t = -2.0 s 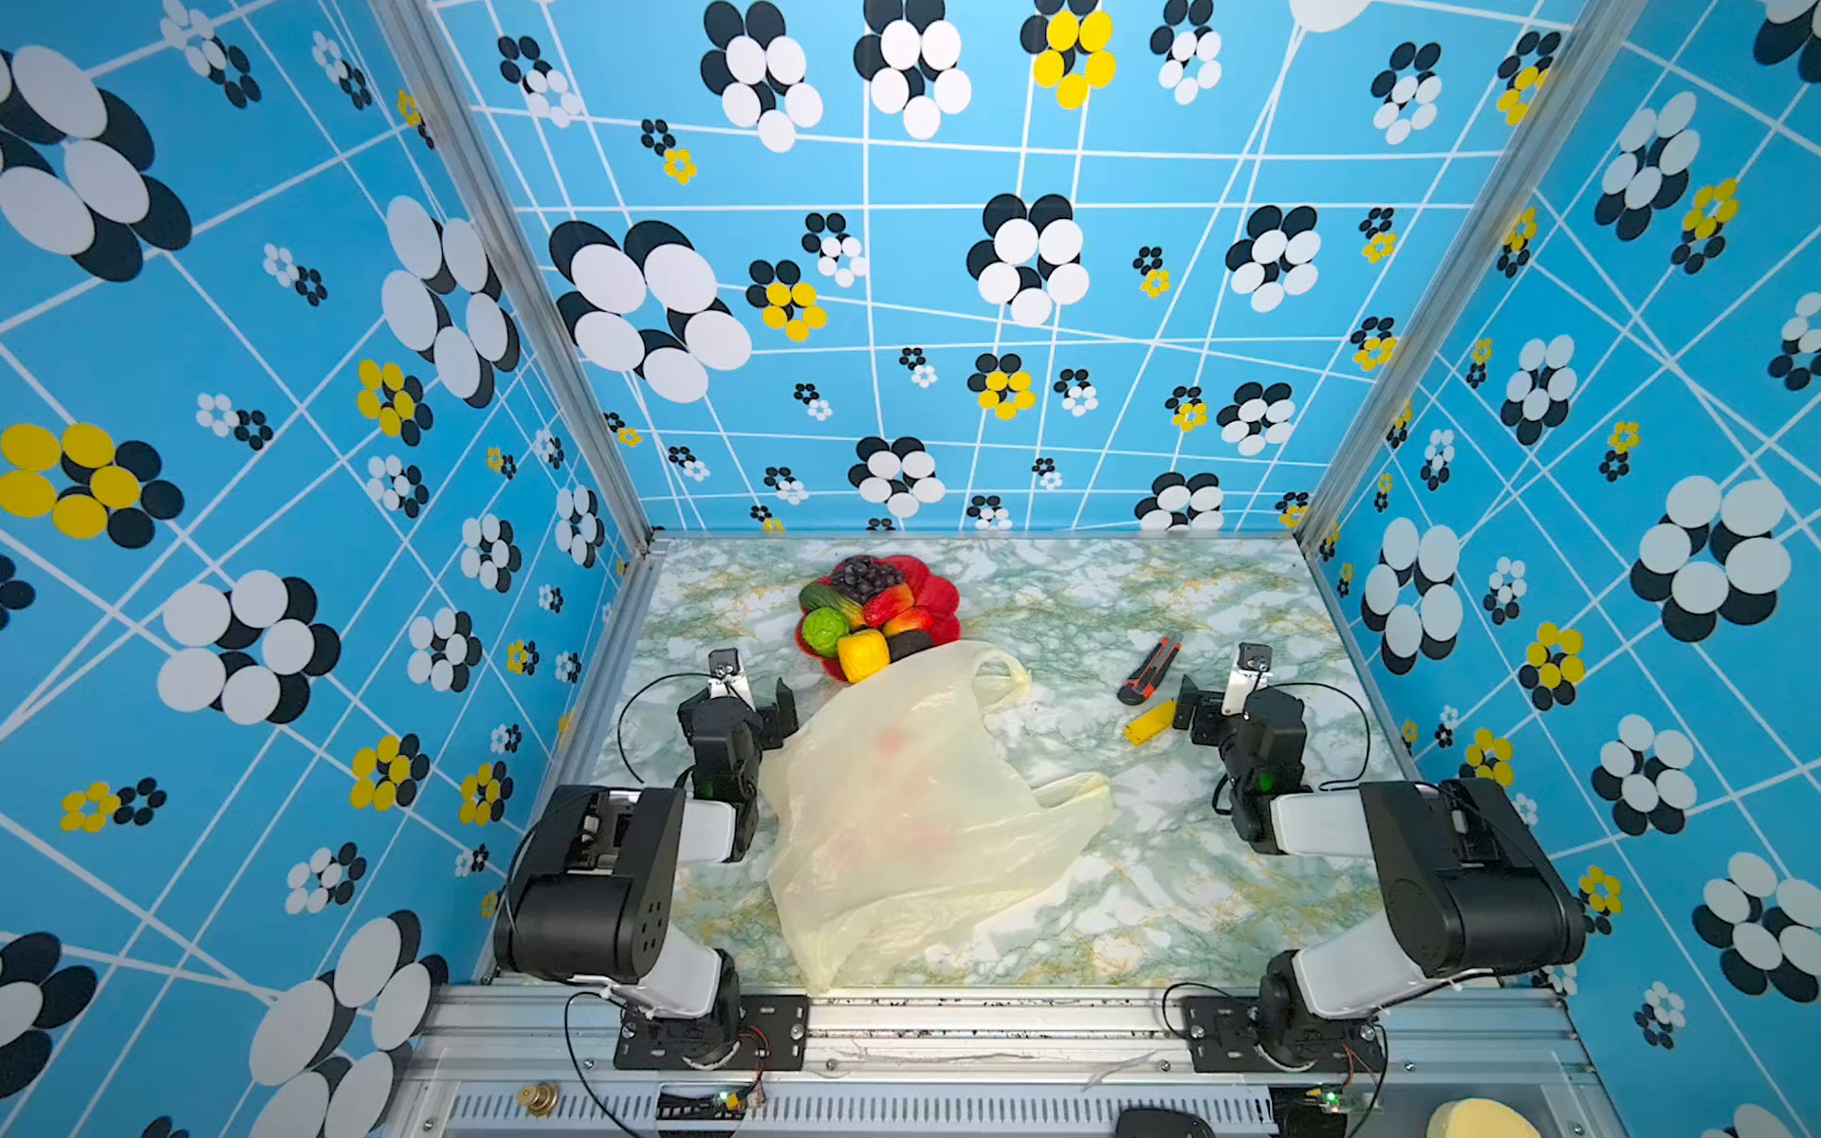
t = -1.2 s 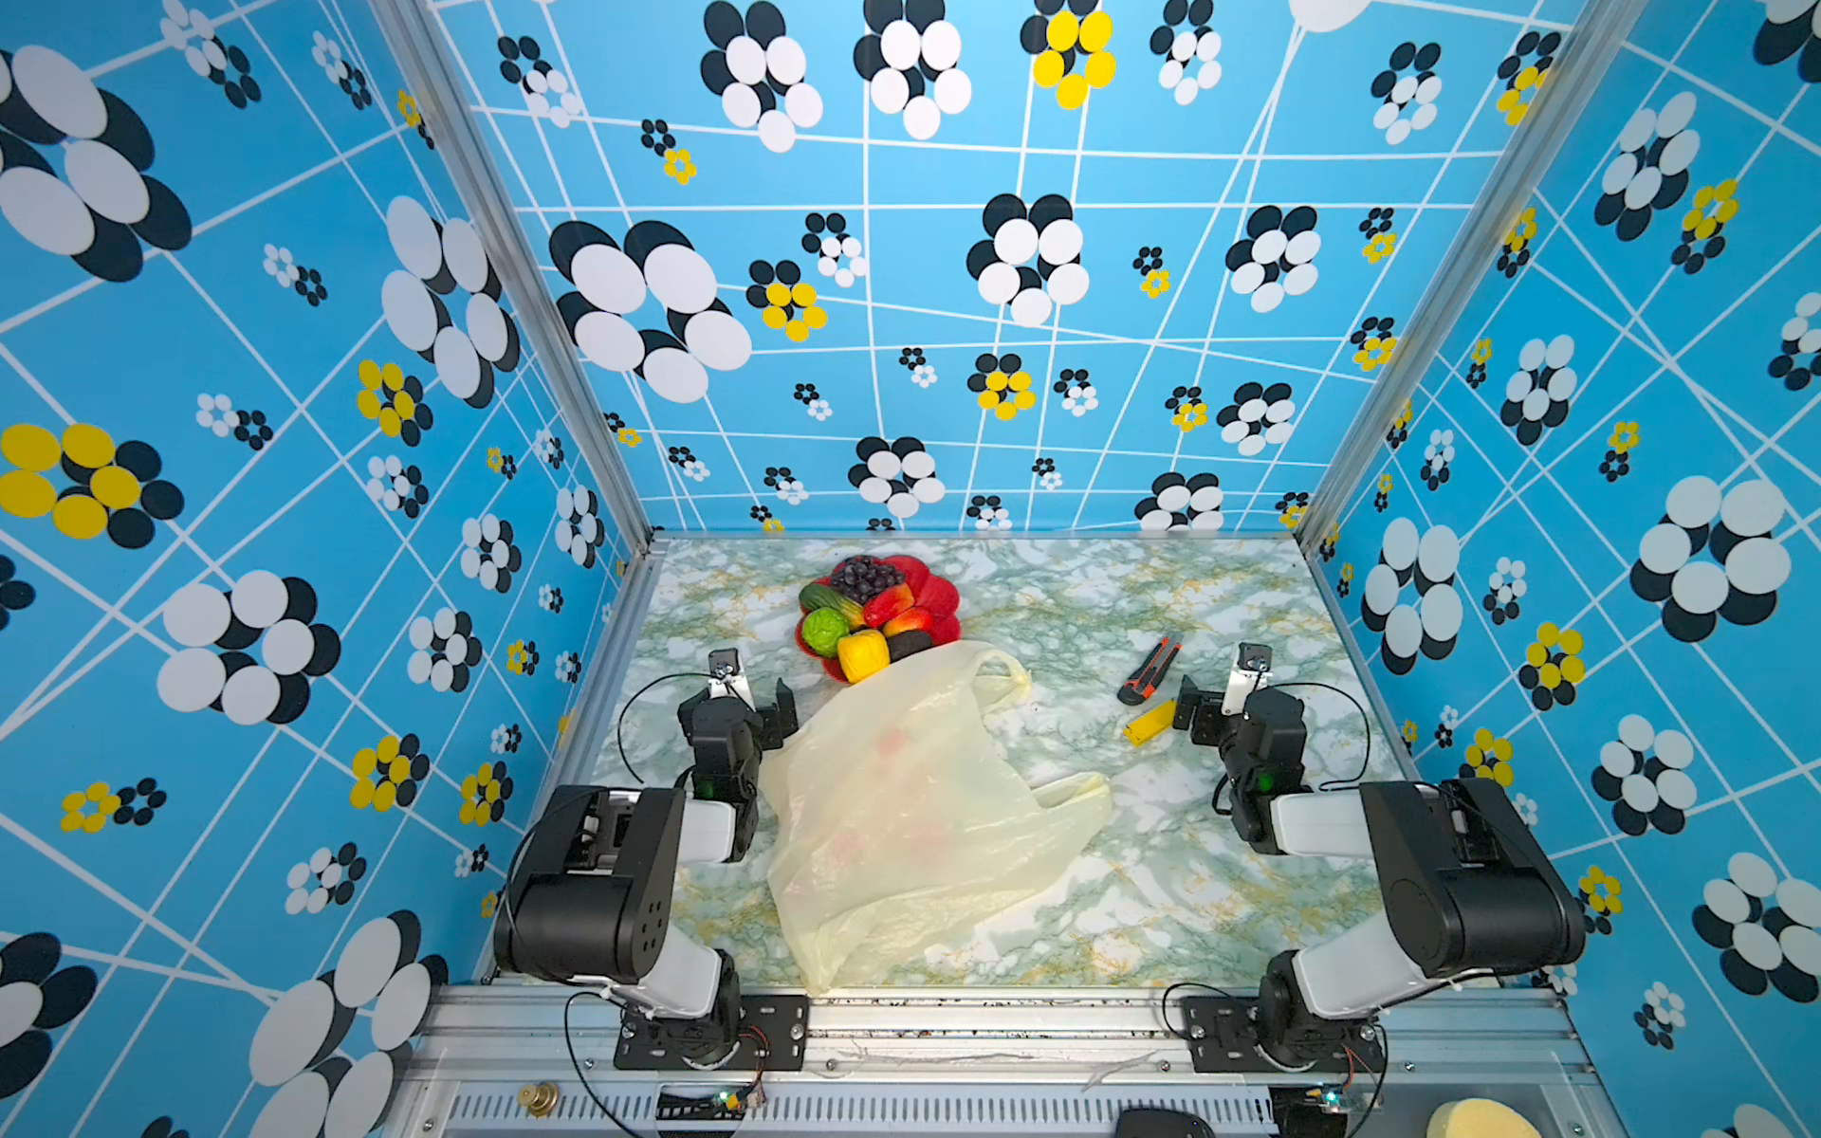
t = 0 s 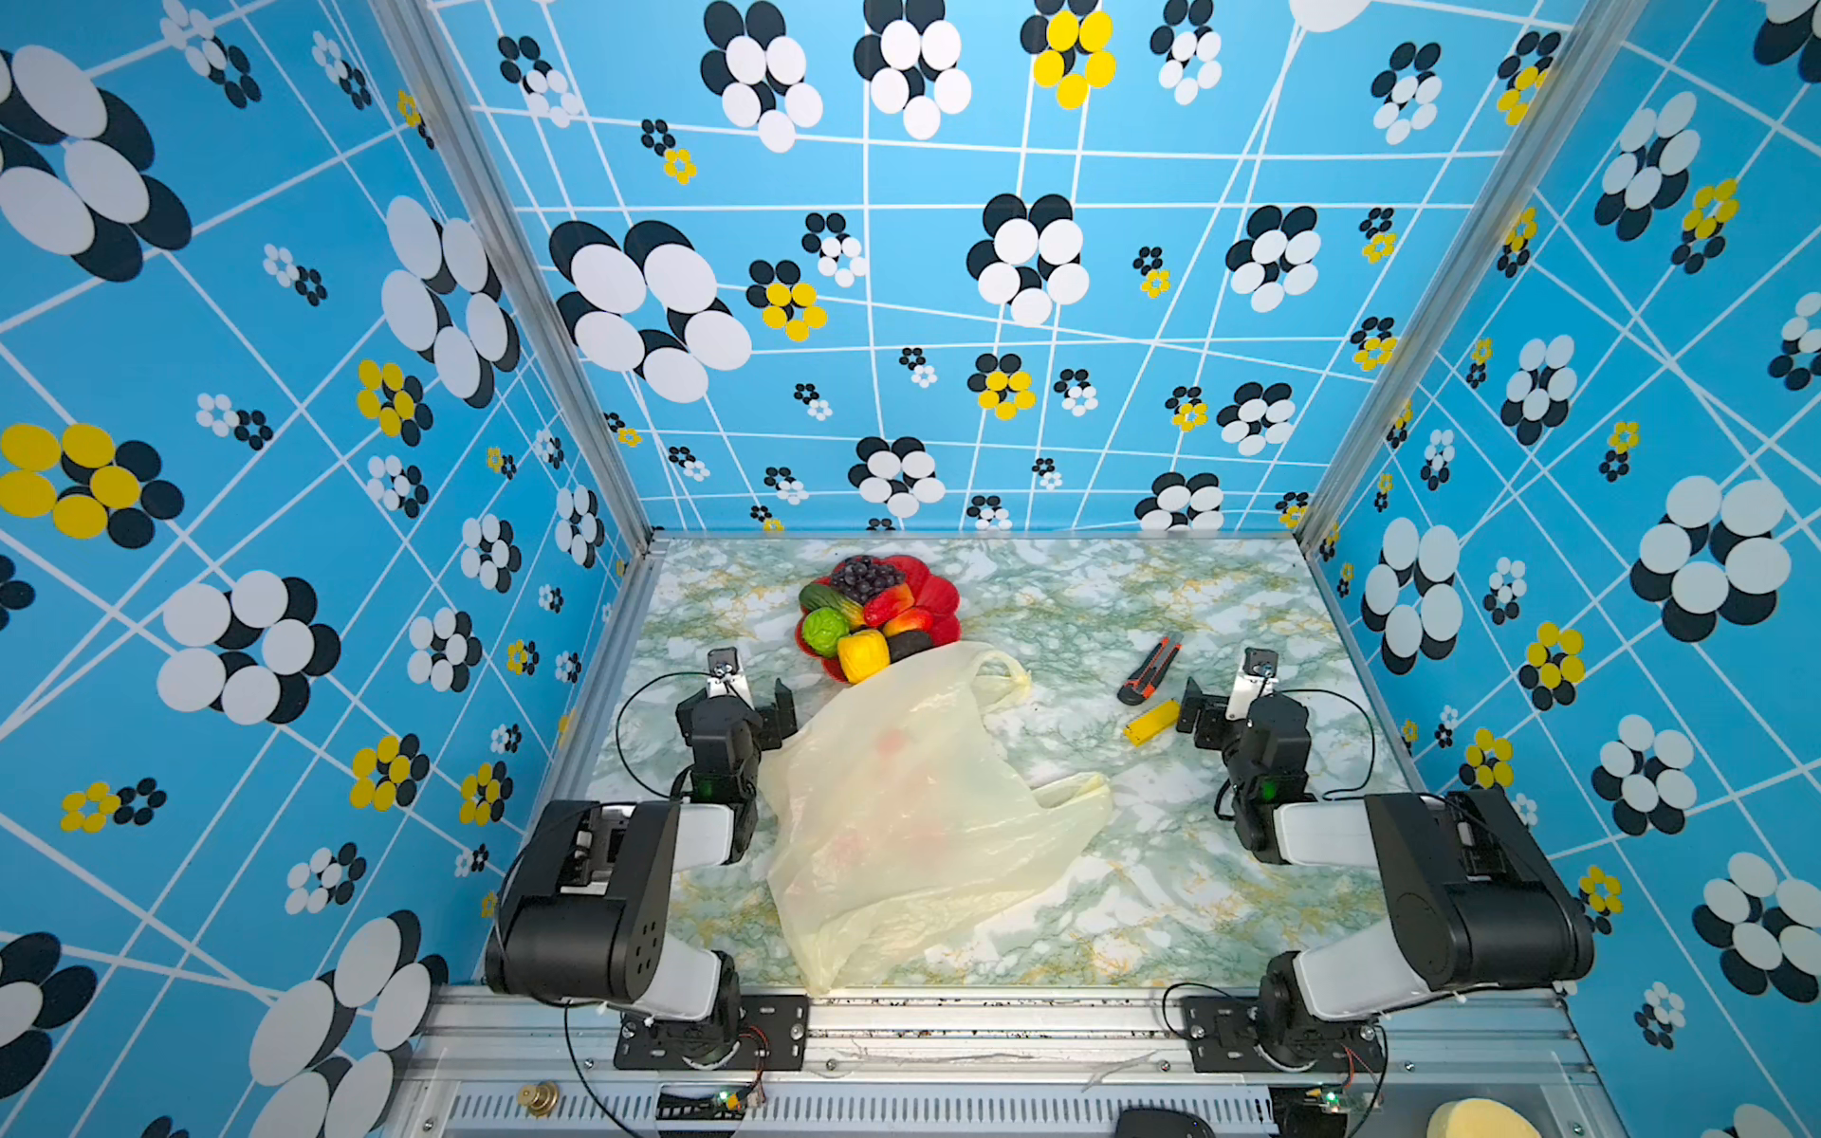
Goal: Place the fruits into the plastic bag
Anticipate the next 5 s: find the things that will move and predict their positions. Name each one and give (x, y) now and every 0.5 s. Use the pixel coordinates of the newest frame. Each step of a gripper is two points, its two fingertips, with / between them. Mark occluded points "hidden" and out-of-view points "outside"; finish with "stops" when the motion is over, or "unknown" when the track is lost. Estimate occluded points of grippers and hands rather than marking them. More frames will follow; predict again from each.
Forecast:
pale yellow plastic bag: (910, 808) (910, 808) (910, 808) (910, 808) (910, 808) (910, 808) (908, 808) (945, 785) (1016, 688) (1009, 707) (1003, 725)
robot's left gripper: (710, 690)/(778, 682) (686, 677)/(757, 657) (724, 680)/(790, 652) (762, 721)/(822, 689) (780, 735)/(836, 702) (784, 736)/(839, 701) (785, 737)/(840, 702) (787, 736)/(840, 701) (790, 729)/(841, 695) (787, 723)/(837, 692) (769, 711)/(824, 684)
robot's right gripper: (1192, 681)/(1263, 690) (1216, 648)/(1289, 666) (1178, 633)/(1229, 669) (1149, 678)/(1190, 721) (1098, 732)/(1138, 766) (1067, 779)/(1109, 812) (1072, 792)/(1079, 798) (1108, 720)/(1109, 721) (1142, 611)/(1144, 610) (1063, 599)/(1064, 597) (1016, 785)/(1016, 783)

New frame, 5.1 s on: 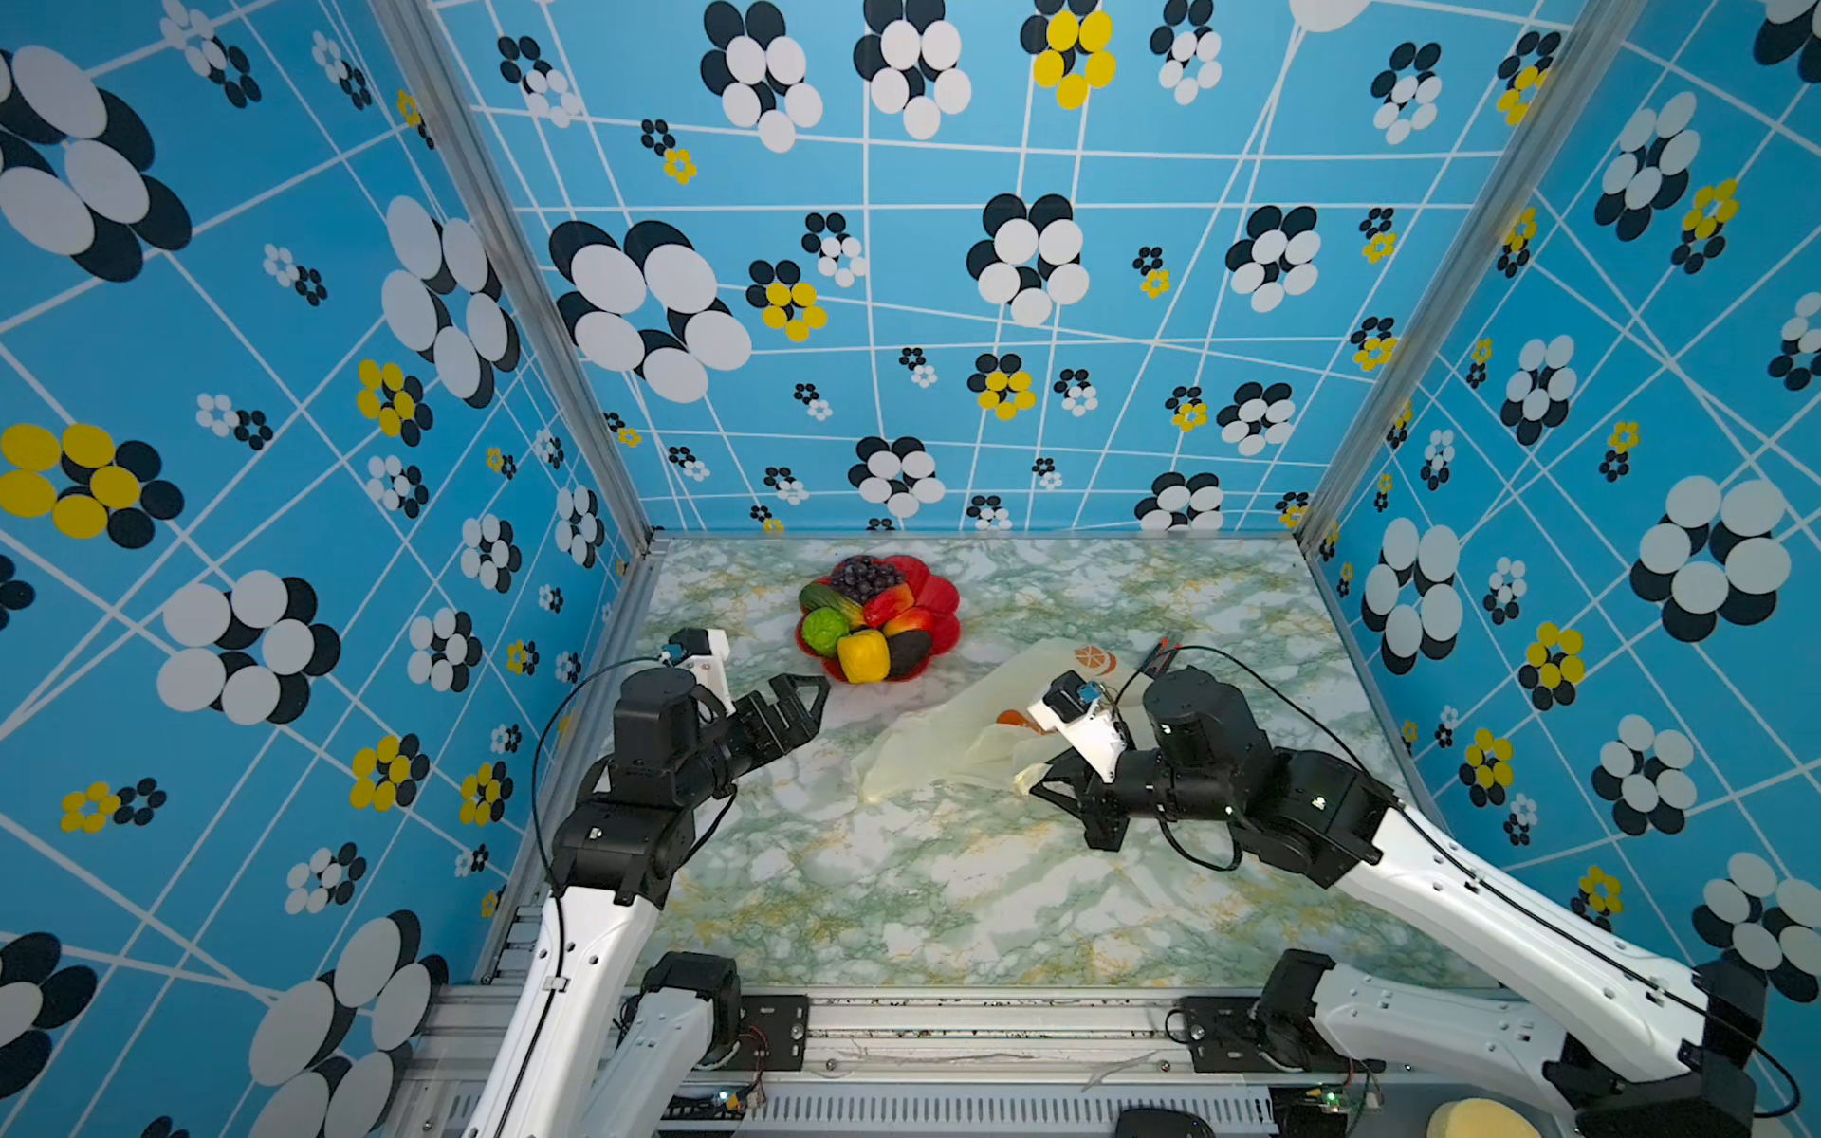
pale yellow plastic bag: (1002, 728) (1008, 727) (1014, 726) (1019, 725) (1019, 725) (1005, 721) (979, 710) (959, 634) (993, 621) (1045, 678) (1040, 716)
robot's left gripper: (772, 713)/(826, 684) (830, 725)/(894, 720) (875, 794)/(940, 841) (864, 806)/(924, 845) (871, 802)/(912, 830) (883, 799)/(883, 799) (849, 728)/(849, 728) (881, 635)/(882, 635) (863, 596)/(864, 596) (951, 729)/(951, 729) (963, 708)/(963, 708)
robot's right gripper: (1023, 785)/(1024, 784) (1028, 783)/(1028, 782) (1034, 768)/(1035, 767) (1036, 766)/(1037, 765) (1040, 764)/(1041, 763) (1042, 764)/(1043, 763) (1063, 746)/(1064, 745) (1067, 636)/(1069, 636) (1152, 517)/(1153, 516) (1148, 755)/(1190, 749) (1122, 766)/(1182, 750)

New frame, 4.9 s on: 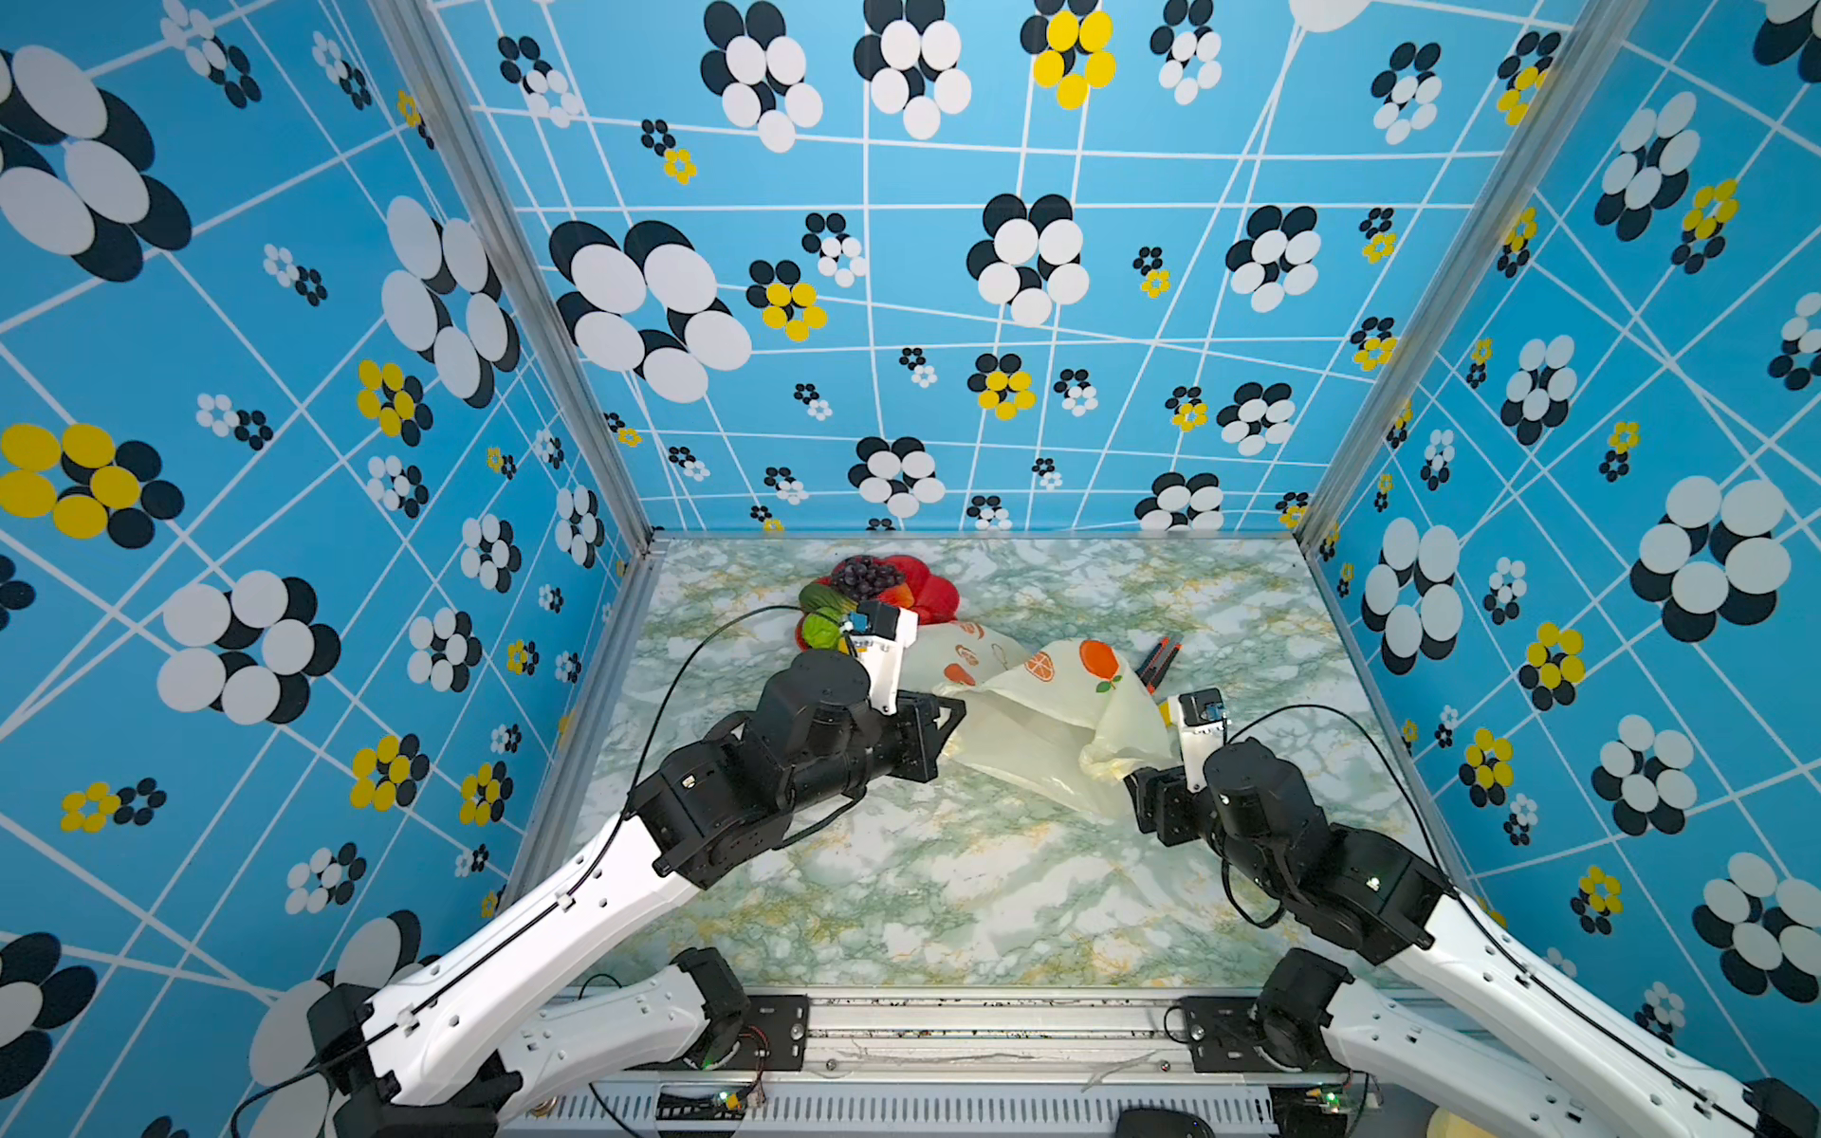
robot's left gripper: (964, 709)/(964, 709) (972, 688)/(972, 688) (950, 653)/(950, 653) (953, 656)/(954, 656) (953, 656)/(953, 656) (976, 651)/(976, 651) (1012, 639)/(1012, 639) (997, 635)/(997, 635) (1001, 656)/(1001, 656) stops
robot's right gripper: (1125, 768)/(1181, 755) (1108, 762)/(1179, 731) (1149, 713)/(1225, 691) (1111, 727)/(1186, 698) (1072, 800)/(1145, 779) (1024, 828)/(1095, 838) (1008, 854)/(1078, 862) (1080, 809)/(1081, 810) (991, 875)/(1056, 885) (949, 882)/(1019, 902) (962, 877)/(1018, 887)

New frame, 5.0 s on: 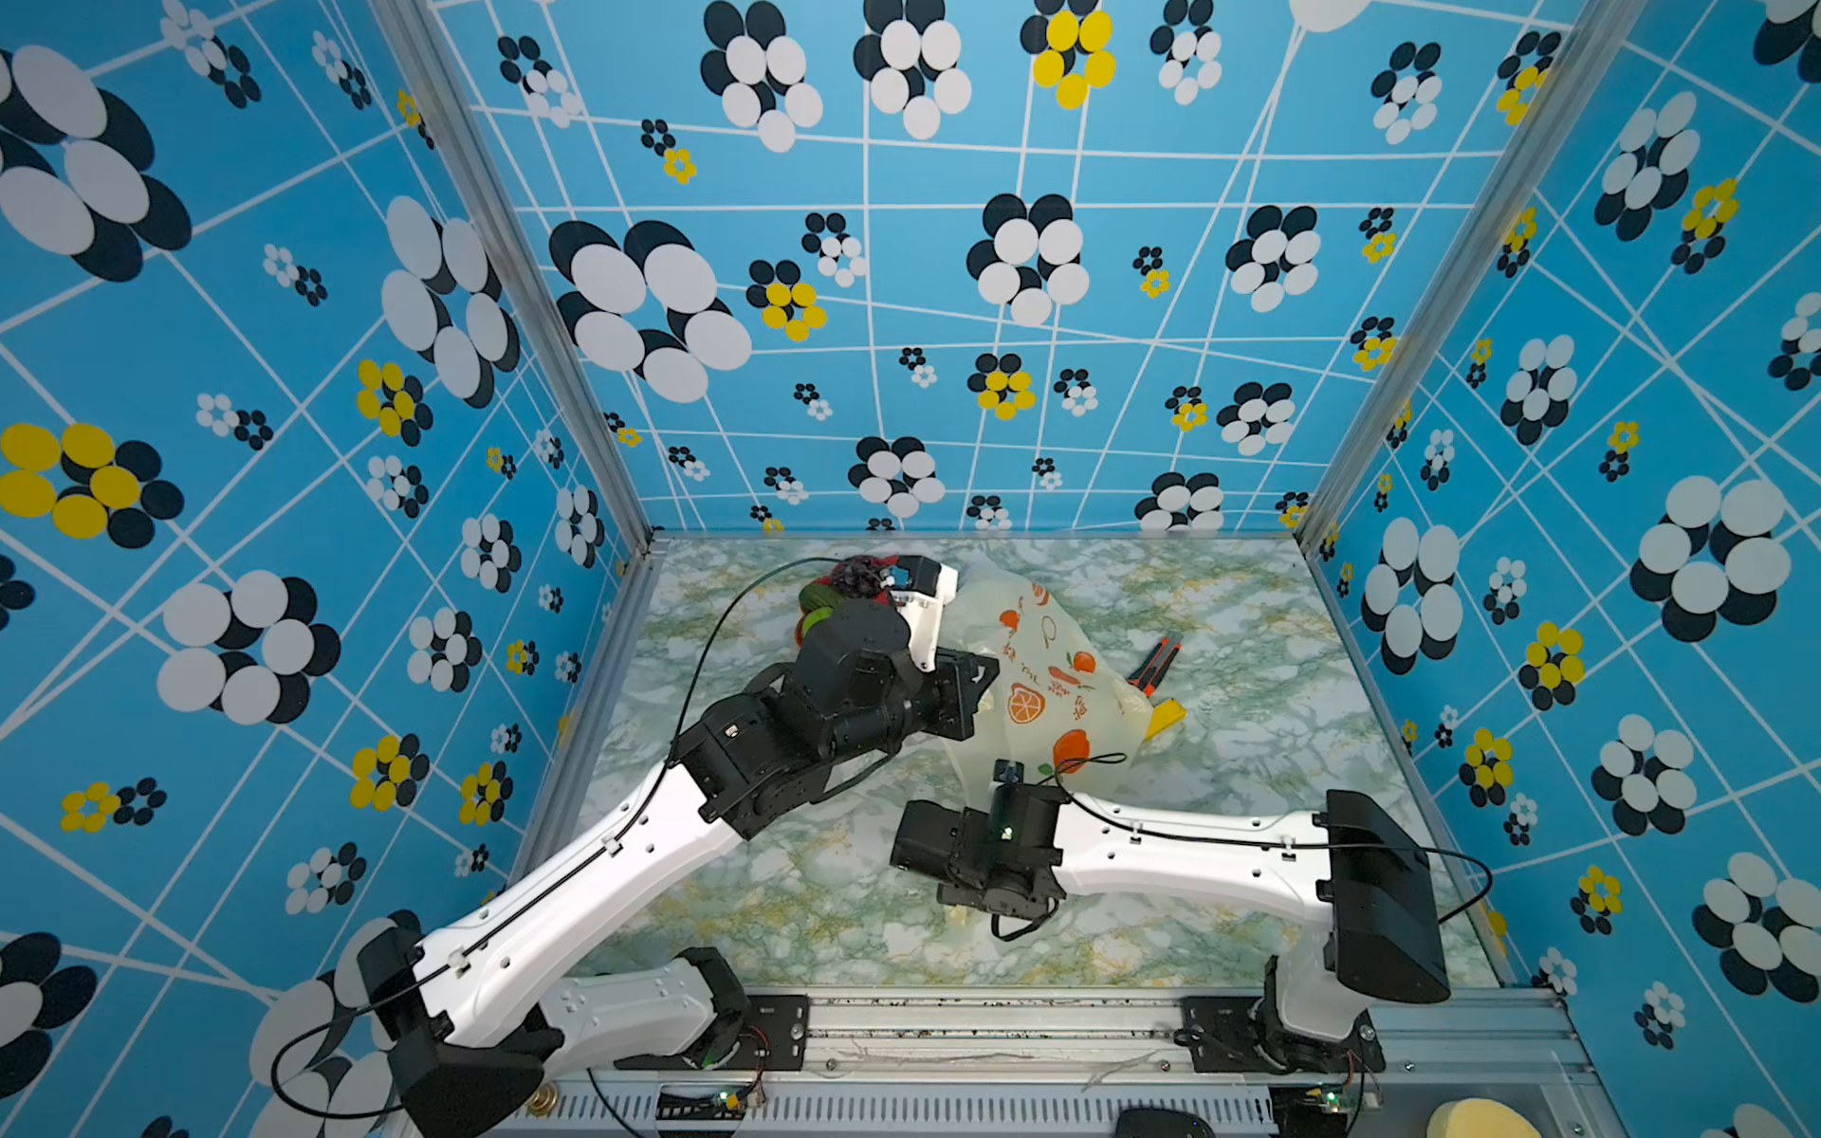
pale yellow plastic bag: (1033, 703) (1020, 708) (1038, 713) (1007, 586) (982, 395) (910, 589) (725, 589) (756, 638) (774, 683) stops
robot's left gripper: (997, 668)/(998, 668) (970, 661)/(970, 661) (952, 672)/(952, 672) (936, 524)/(936, 524) (899, 595)/(899, 595) (793, 630)/(794, 631) (569, 652)/(570, 652) (732, 725)/(732, 725) (746, 737)/(746, 737) (764, 740)/(765, 740) (770, 744)/(770, 744)
robot's right gripper: (962, 877)/(1018, 887) (1049, 902)/(1092, 908) (1119, 887)/(1121, 888) (1136, 524)/(1138, 525) (1148, 514)/(1149, 514) (1048, 492)/(1049, 493) (807, 395)/(808, 394) (824, 556)/(833, 557) (932, 589)/(968, 599) (974, 647)/(1000, 665) (941, 637)/(961, 650)

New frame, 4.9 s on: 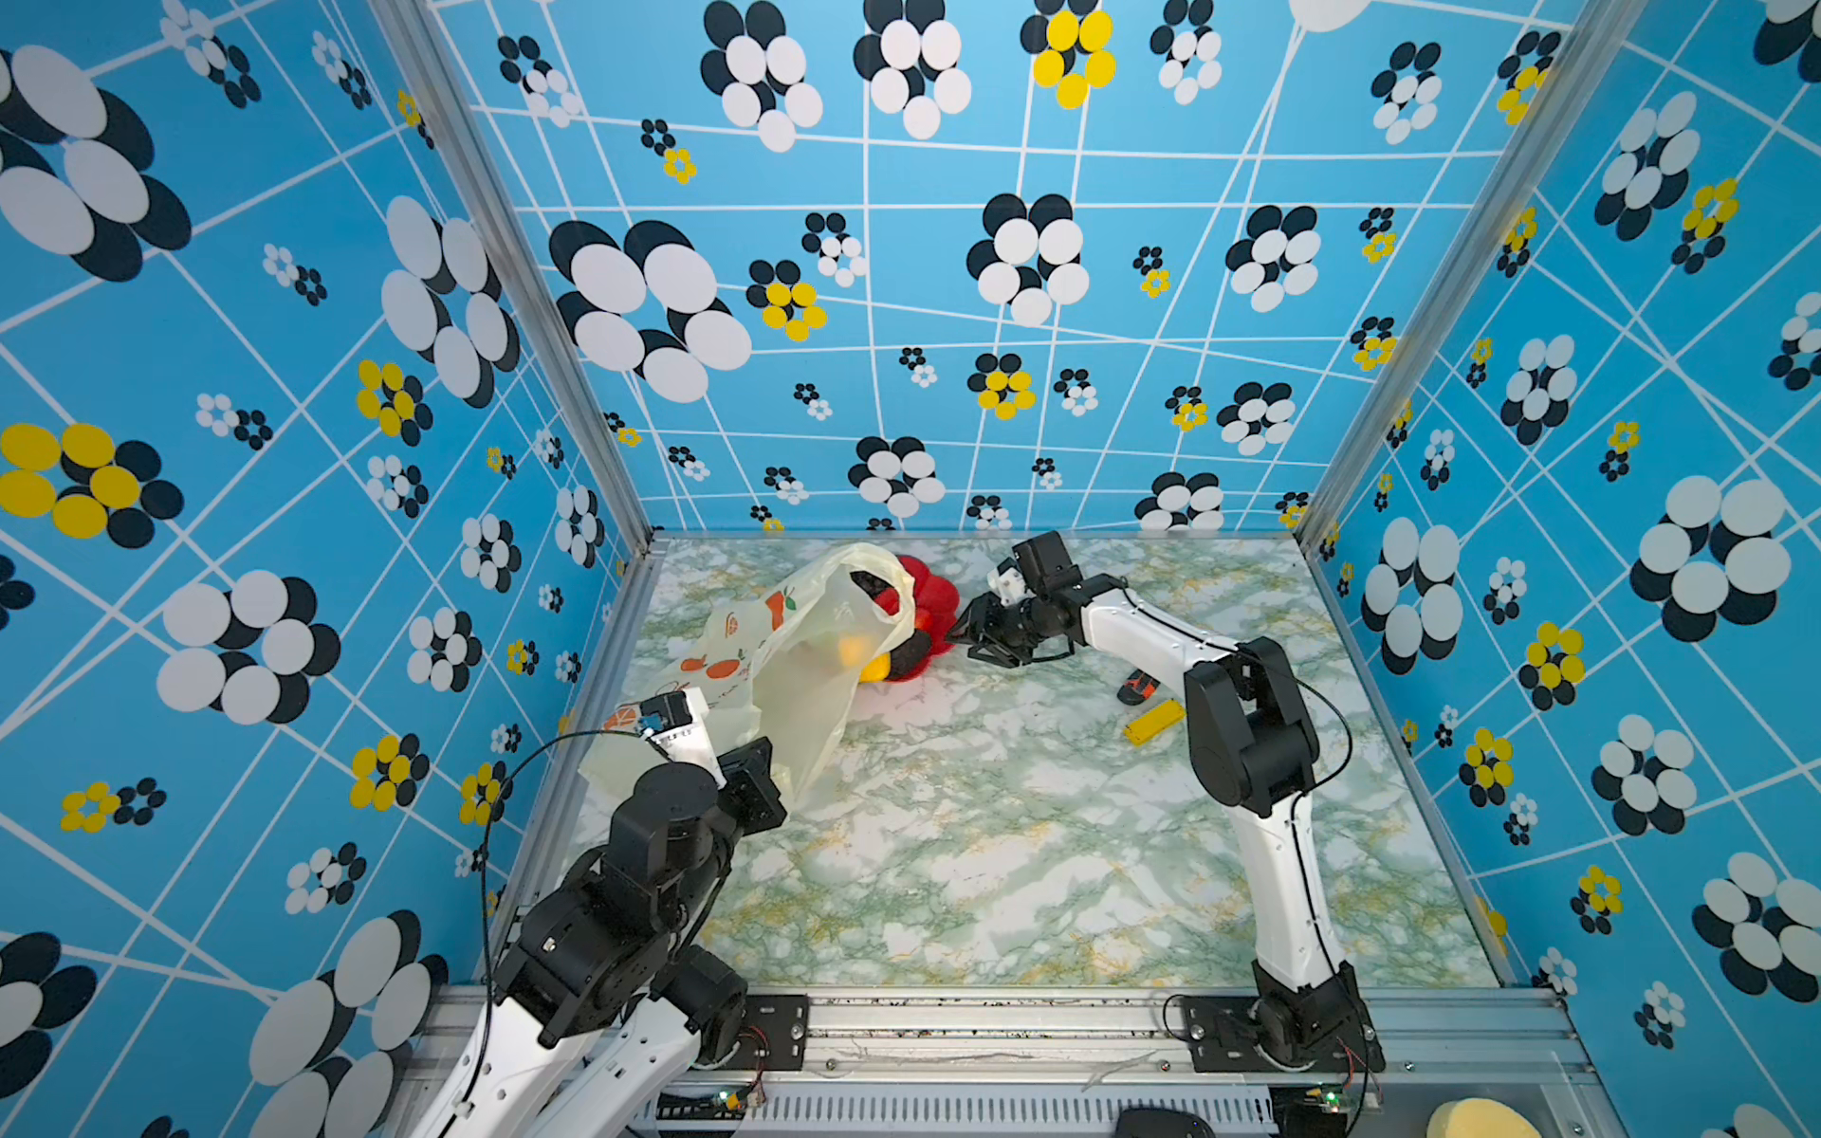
pale yellow plastic bag: (768, 680) (766, 680) (765, 680) (763, 680) (763, 682) (783, 678) (797, 668) (813, 643) (873, 655) (865, 666) (856, 669)
red plate of fruit: (876, 620) (875, 620) (874, 620) (874, 620) (907, 637) (979, 681) (1007, 714) (1021, 736) stops
yellow toy fruit: (862, 654) (862, 655) (862, 656) (862, 657) (902, 676) (976, 723) (1004, 761) (1021, 784) stops
robot's left gripper: (769, 743)/(769, 743) (764, 747)/(764, 747) (765, 750)/(766, 750) (762, 750)/(762, 750) (763, 751)/(764, 751) (791, 740)/(791, 740) (820, 730)/(820, 730) (898, 688)/(898, 688) (1008, 727)/(1008, 727) (919, 783)/(920, 783) (918, 782)/(919, 782)
robot's right gripper: (946, 637)/(968, 652) (950, 638)/(957, 642) (953, 640)/(960, 644) (949, 637)/(953, 639) (973, 645)/(974, 645) (1071, 702)/(1072, 702) (1093, 738)/(1094, 739) (1110, 761)/(1111, 761) (1110, 767)/(1146, 781) (1111, 719)/(1157, 735) (1032, 758)/(1093, 754)

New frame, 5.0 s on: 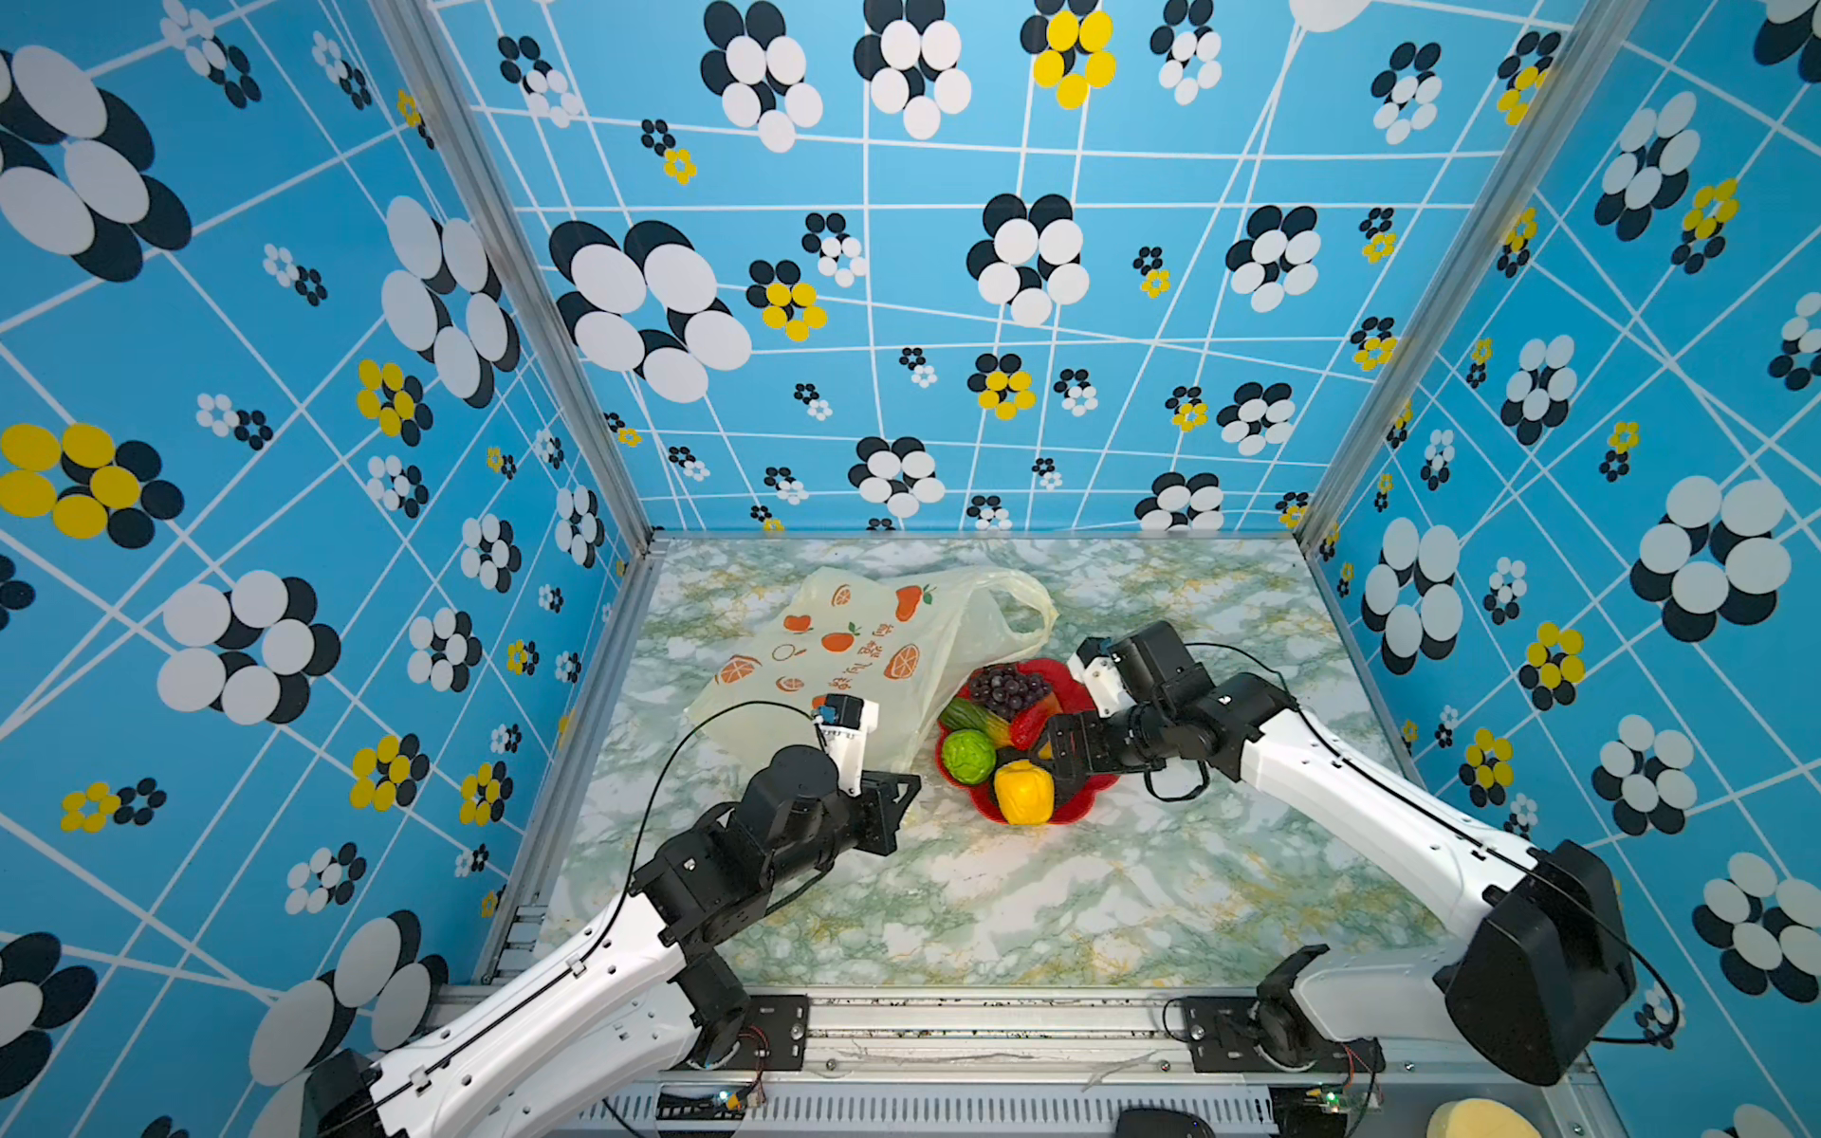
pale yellow plastic bag: (856, 669) (856, 669) (847, 669) (845, 669) (844, 669) (837, 669) (820, 675) (825, 677) stops
yellow toy fruit: (1024, 791) (1024, 794) (1027, 794) (1007, 766) (937, 714) (899, 683) hidden hidden hidden hidden hidden
robot's left gripper: (918, 782)/(919, 782) (915, 779)/(915, 779) (900, 774)/(901, 774) (898, 776)/(898, 776) (907, 779)/(907, 779) (922, 767)/(922, 767) (910, 752)/(911, 752) (884, 757)/(884, 757) (876, 768)/(876, 768) (866, 766)/(866, 766) (860, 771)/(861, 771)
robot's right gripper: (1032, 758)/(1093, 754) (997, 791)/(1060, 769) (1003, 796)/(1045, 780) (1005, 771)/(1046, 760) (902, 705)/(936, 706) (841, 680)/(878, 700) (811, 671)/(849, 698) (898, 608)/(939, 633) (935, 666)/(982, 680) (999, 697)/(1060, 687) (1012, 763)/(1068, 749)

